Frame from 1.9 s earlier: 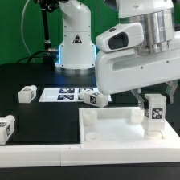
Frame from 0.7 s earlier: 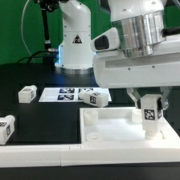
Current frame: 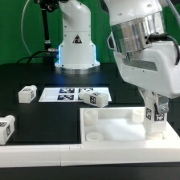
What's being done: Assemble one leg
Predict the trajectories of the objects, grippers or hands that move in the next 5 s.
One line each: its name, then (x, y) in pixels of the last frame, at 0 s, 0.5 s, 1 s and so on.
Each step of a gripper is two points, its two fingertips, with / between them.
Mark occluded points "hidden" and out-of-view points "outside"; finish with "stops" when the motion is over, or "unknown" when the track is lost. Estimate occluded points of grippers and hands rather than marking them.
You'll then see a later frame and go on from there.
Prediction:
white table leg with tags: (156, 115) (156, 115) (156, 115) (156, 115) (156, 115) (156, 115) (157, 113) (159, 112) stops
gripper: (153, 108)/(161, 112) (151, 107)/(165, 113) (143, 108)/(175, 109) (142, 110)/(177, 106) (145, 113)/(173, 108) (146, 112)/(163, 111) (158, 107)/(170, 111) (158, 106)/(174, 112) (152, 104)/outside (146, 103)/outside (142, 110)/(176, 105)

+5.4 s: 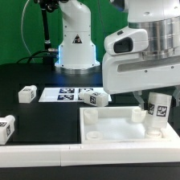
white table leg with tags: (158, 112) (157, 115) (155, 118) (155, 118) (156, 118) (156, 118) (157, 118) (157, 118) (157, 118) (156, 119) (155, 119)
gripper: (149, 109)/(170, 106) (147, 112)/(163, 112) (150, 115)/(164, 118) (153, 114)/(164, 119) (157, 114)/(164, 120) (142, 112)/(175, 115) (139, 115)/(175, 112) (149, 114)/(166, 114) (153, 113)/(166, 116) (157, 112)/(168, 119) (142, 112)/(175, 116)

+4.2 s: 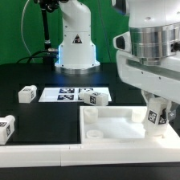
gripper: (156, 112)/(167, 117) (153, 111)/(172, 120) (141, 112)/(176, 115) (138, 116)/(173, 111) (148, 114)/(164, 113) (152, 111)/(165, 115) (152, 110)/(169, 116) (137, 114)/(173, 113) (135, 117)/(169, 112) (144, 115)/(161, 114) (148, 113)/(162, 116)

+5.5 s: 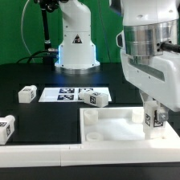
white table leg with tags: (155, 121) (156, 121) (156, 121) (156, 121) (156, 121) (156, 121) (154, 121) (155, 121) (155, 121) (153, 121) (145, 121)
white square tabletop: (123, 127) (123, 127) (123, 127) (123, 127) (123, 127) (123, 127) (122, 127) (122, 127) (122, 127) (122, 126) (115, 124)
gripper: (152, 113)/(160, 118) (138, 115)/(172, 119) (136, 117)/(172, 115) (146, 116)/(173, 113) (148, 116)/(164, 116) (152, 113)/(163, 117) (154, 112)/(161, 118) (141, 113)/(174, 118) (137, 116)/(173, 115) (147, 116)/(165, 116) (139, 115)/(155, 117)

